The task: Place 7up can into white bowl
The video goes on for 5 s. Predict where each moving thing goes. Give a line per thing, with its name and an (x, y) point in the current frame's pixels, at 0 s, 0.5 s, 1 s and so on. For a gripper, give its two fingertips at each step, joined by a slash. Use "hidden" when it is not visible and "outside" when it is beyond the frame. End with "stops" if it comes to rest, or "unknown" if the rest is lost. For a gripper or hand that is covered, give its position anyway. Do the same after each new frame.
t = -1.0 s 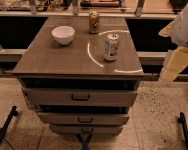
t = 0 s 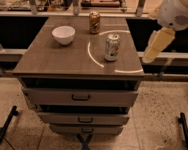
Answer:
7up can: (112, 47) (112, 47) (112, 47) (112, 47) (112, 47) (112, 47) (112, 47) (111, 48) (110, 48) (108, 47) (101, 37)
robot gripper with yellow fingers: (146, 61)/(149, 16) (135, 55)/(144, 16) (125, 50)/(139, 16) (117, 46)/(134, 18) (113, 47)/(130, 22) (108, 50)/(125, 26) (103, 53)/(119, 30) (101, 53)/(114, 34) (103, 47)/(109, 36) (101, 45)/(107, 34) (95, 35)/(100, 24)

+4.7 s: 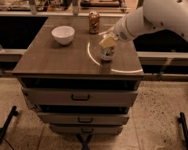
7up can: (108, 47) (98, 32) (88, 18) (78, 14) (70, 16) (64, 19) (62, 21) (62, 22) (62, 23) (63, 24) (63, 27)
robot gripper with yellow fingers: (101, 45)/(107, 34) (92, 30)/(97, 19) (83, 14)/(88, 4) (72, 11)/(78, 2) (64, 13)/(70, 4) (57, 17)/(64, 7) (55, 18)/(61, 9) (54, 20)/(60, 10) (54, 21)/(60, 12) (55, 22)/(60, 13) (54, 22)/(61, 8)

